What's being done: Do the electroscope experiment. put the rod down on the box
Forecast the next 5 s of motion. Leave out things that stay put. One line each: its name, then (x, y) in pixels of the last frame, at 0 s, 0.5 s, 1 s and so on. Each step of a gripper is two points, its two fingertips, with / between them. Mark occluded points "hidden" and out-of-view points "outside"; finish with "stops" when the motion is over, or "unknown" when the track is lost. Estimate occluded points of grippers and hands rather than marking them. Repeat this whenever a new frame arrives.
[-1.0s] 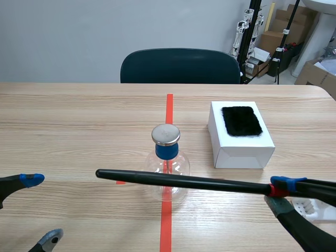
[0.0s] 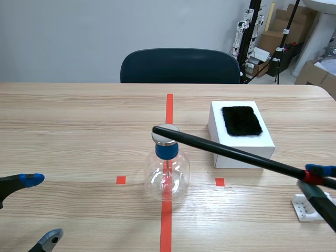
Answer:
black rod with red band: (260, 162) (315, 140) hidden (331, 93) (329, 110) (323, 136) (317, 156) (312, 170) (313, 174) (318, 170) (319, 169)
robot's right gripper: (305, 178)/(310, 168) outside outside outside outside (328, 160)/(334, 161) (323, 170)/(330, 171) (316, 179)/(323, 179) (311, 180)/(317, 180) (297, 185)/(329, 184) (288, 183)/outside

